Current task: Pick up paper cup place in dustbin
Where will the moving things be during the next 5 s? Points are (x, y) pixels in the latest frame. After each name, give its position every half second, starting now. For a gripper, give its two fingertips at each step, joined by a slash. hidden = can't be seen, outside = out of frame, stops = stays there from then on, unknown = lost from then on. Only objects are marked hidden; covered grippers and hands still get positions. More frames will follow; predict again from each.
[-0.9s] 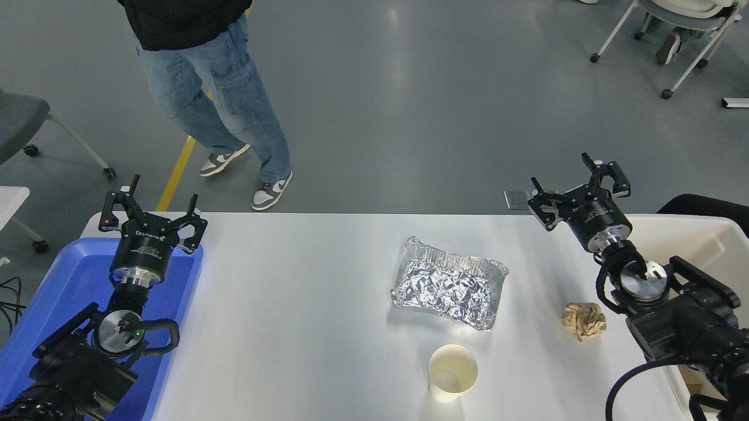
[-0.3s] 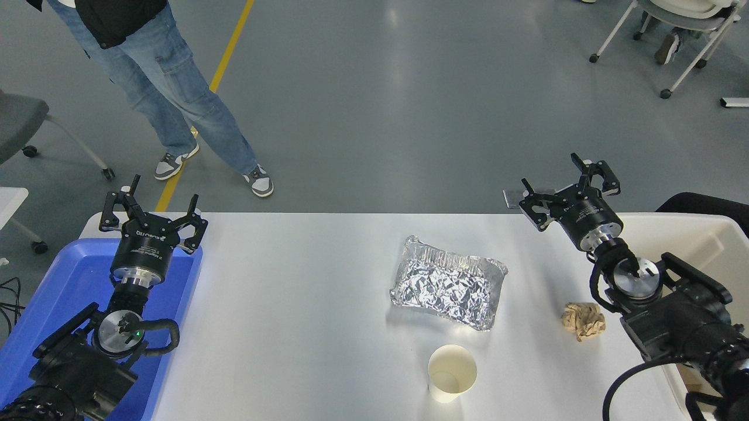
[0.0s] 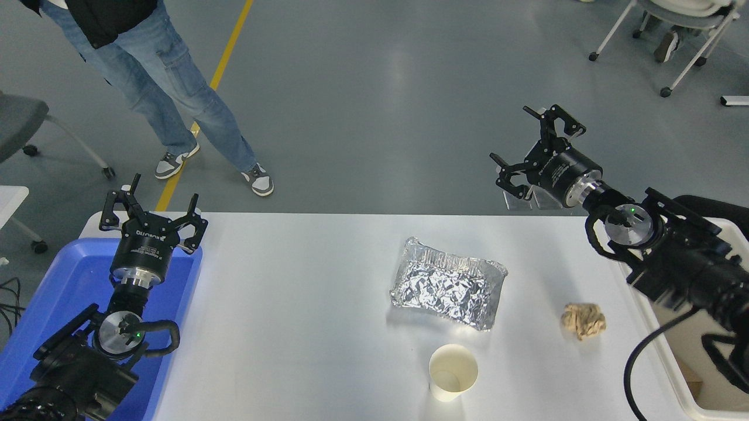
white paper cup: (453, 373) (453, 373) (453, 373) (453, 373) (453, 373) (453, 373) (453, 373) (453, 373) (472, 349) (516, 272) (549, 215)
robot's right gripper: (508, 106)/(484, 152) (451, 199)/(494, 214) (518, 248)/(578, 243) (531, 236)/(597, 232) (462, 287)/(520, 287) (452, 328)/(506, 328) (457, 373)/(509, 372) (478, 381)/(478, 381) (490, 360)/(490, 360) (544, 275)/(544, 275) (572, 208)/(572, 208)

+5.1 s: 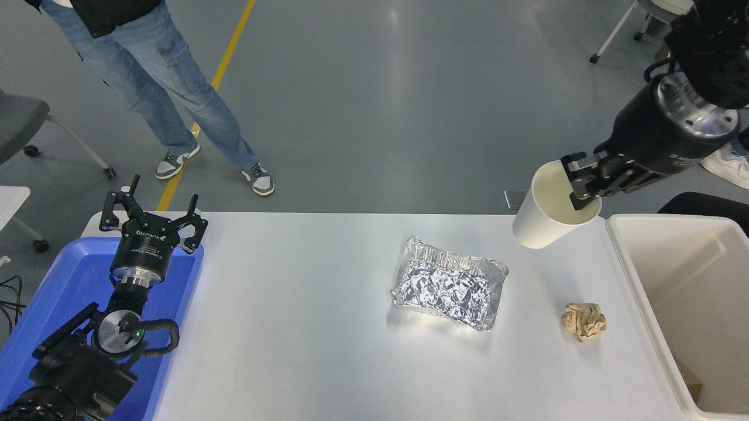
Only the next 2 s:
white paper cup: (555, 205) (715, 192) (731, 260) (716, 318) hidden
robot's right gripper: (591, 198)/(591, 198) (741, 190)/(741, 190) outside (719, 311)/outside (692, 269)/outside

